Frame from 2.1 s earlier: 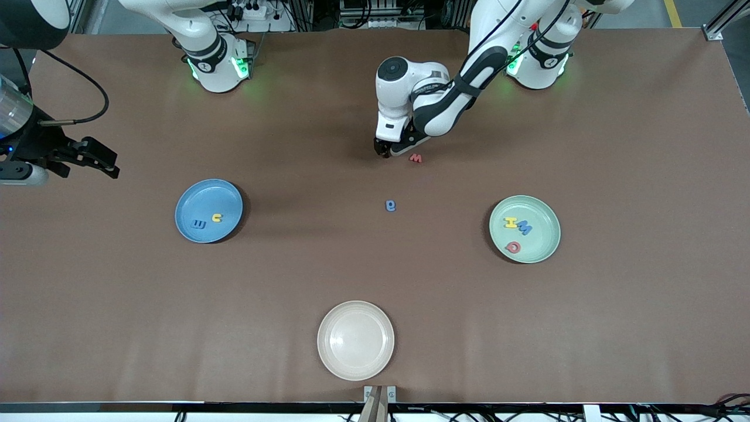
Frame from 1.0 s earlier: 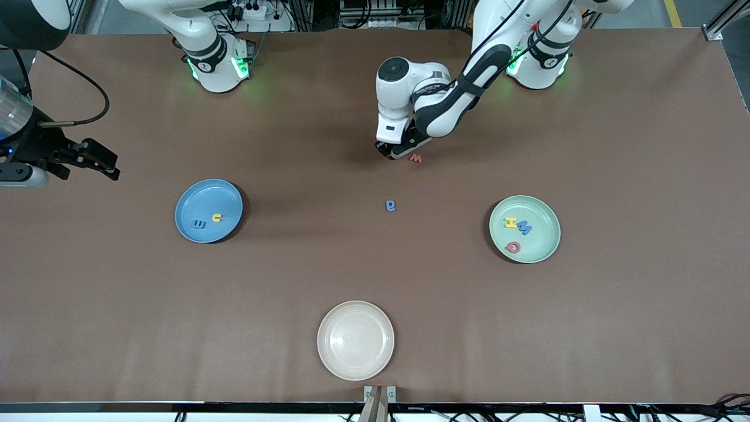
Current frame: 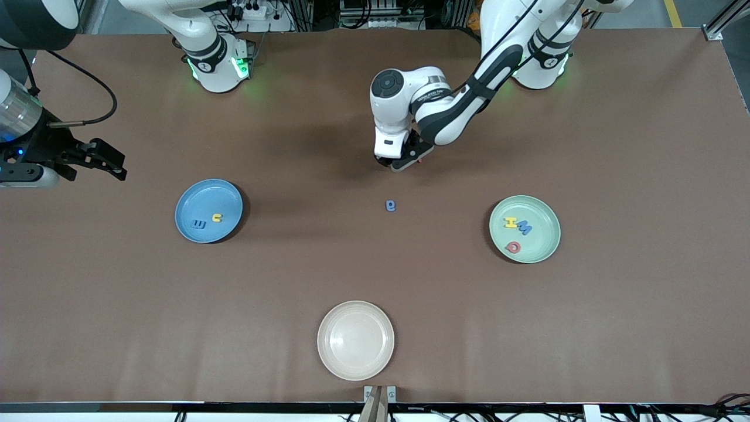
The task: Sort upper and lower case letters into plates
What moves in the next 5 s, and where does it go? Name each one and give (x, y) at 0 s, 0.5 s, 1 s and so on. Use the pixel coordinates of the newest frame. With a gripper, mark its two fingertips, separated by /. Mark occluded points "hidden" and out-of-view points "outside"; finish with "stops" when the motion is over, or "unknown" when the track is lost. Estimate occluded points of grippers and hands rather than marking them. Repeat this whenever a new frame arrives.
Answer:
robot's left gripper: (393, 165)/(403, 159) (417, 179)/(429, 174) (465, 204)/(478, 202) (506, 218)/(520, 217) (494, 216)/(526, 214) (513, 236)/(549, 238) (550, 246)/(594, 251) (595, 226)/(643, 234) (614, 200)/(666, 208) (642, 197)/(691, 202) (640, 194)/(689, 200)
robot's right gripper: (77, 177)/(123, 176) (87, 185)/(133, 184) (132, 191)/(176, 188) (237, 198)/(276, 196) (326, 197)/(361, 197) (368, 198)/(400, 196) (372, 209)/(402, 204) (377, 205)/(402, 199) (384, 206)/(396, 203) (383, 210)/(391, 208) (316, 214)/(326, 215)

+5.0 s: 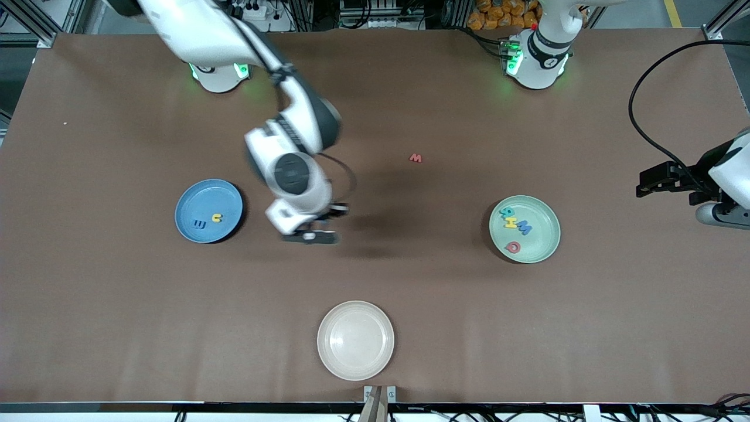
robot's left gripper: (640, 194)/(689, 200) (636, 193)/(685, 200) (636, 188)/(685, 195) (618, 167)/(663, 176) (613, 162)/(659, 171) stops
robot's right gripper: (317, 214)/(327, 215) (221, 196)/(230, 196) (198, 188)/(207, 188) (189, 197)/(210, 195) (234, 200)/(254, 197) (299, 176)/(321, 175) (362, 159)/(382, 161) (402, 151)/(421, 153) (407, 148)/(429, 150) (404, 154)/(425, 158) (408, 154)/(429, 159)

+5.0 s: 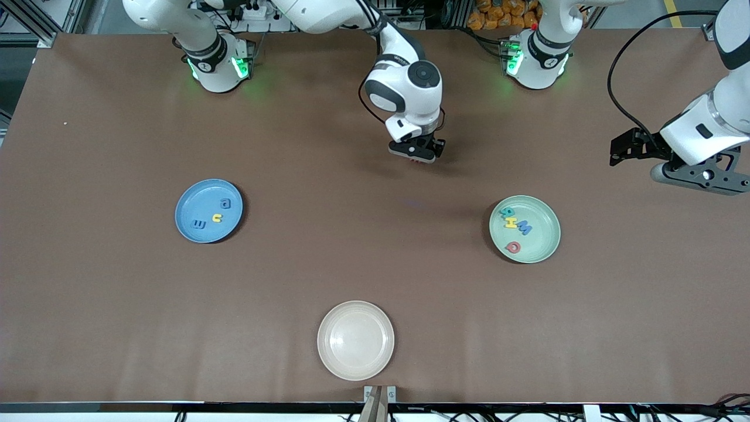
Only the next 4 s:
robot's left gripper: (613, 163)/(659, 172) (613, 163)/(659, 172) (613, 163)/(659, 172) (613, 163)/(659, 172) (615, 164)/(662, 173) (616, 165)/(662, 172) (613, 166)/(659, 172) (622, 165)/(668, 172) (627, 165)/(674, 172)
robot's right gripper: (408, 154)/(429, 159) (409, 157)/(429, 162) (406, 157)/(426, 162) (408, 159)/(424, 163) (408, 164)/(420, 167) (361, 187)/(375, 190) (236, 213)/(251, 214) (192, 215)/(205, 213) (181, 213)/(208, 209)

